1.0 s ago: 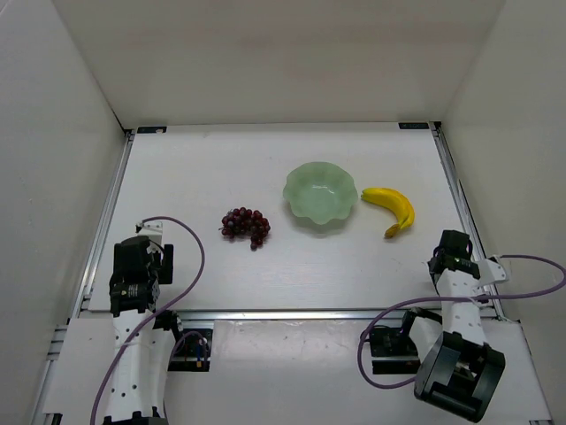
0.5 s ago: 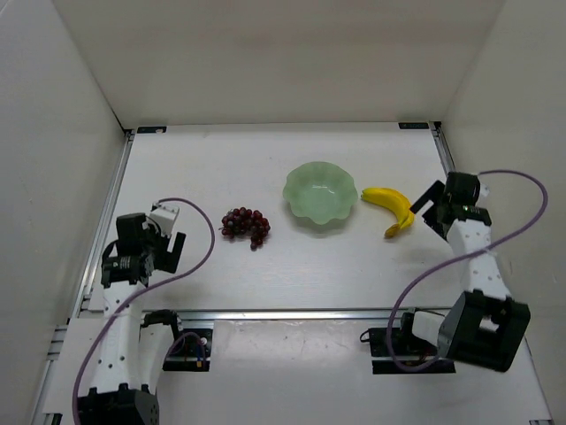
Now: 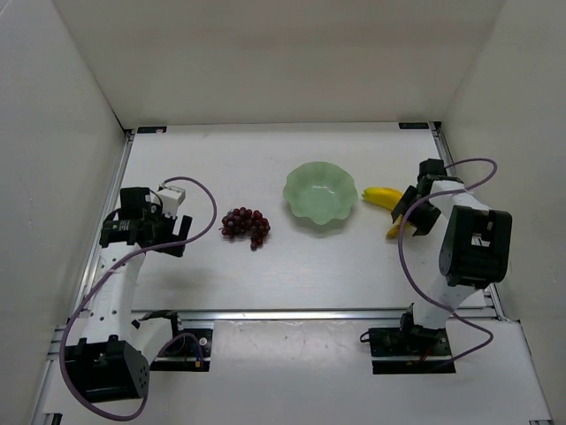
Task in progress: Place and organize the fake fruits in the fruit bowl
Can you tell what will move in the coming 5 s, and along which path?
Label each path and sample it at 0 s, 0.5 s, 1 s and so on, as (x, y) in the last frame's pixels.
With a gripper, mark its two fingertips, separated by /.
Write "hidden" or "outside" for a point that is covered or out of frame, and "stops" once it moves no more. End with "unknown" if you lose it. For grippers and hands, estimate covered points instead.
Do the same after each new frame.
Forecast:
yellow banana bunch: (393, 207) (372, 158) (331, 175) (324, 185) stops
dark red grape bunch: (247, 226) (247, 226) (247, 226) (247, 226) (247, 226) (264, 184) (297, 177) (307, 187) stops
robot's left gripper: (155, 238)/(183, 247) (156, 241)/(184, 251) (172, 226)/(196, 243) (214, 207)/(231, 229) (229, 222)/(240, 237) (243, 185)/(247, 190) (293, 161)/(297, 166) (295, 163)/(309, 186) (152, 174)/(182, 185) (128, 242)/(160, 243) (133, 249)/(165, 250)
robot's right gripper: (395, 222)/(414, 233) (396, 192)/(400, 194) (334, 184)/(340, 185) (321, 171)/(348, 177) (342, 162)/(370, 171) (352, 165)/(379, 176) (375, 166)/(401, 182) (389, 161)/(415, 179) (408, 197)/(433, 217) (399, 210)/(422, 231) (395, 218)/(419, 239)

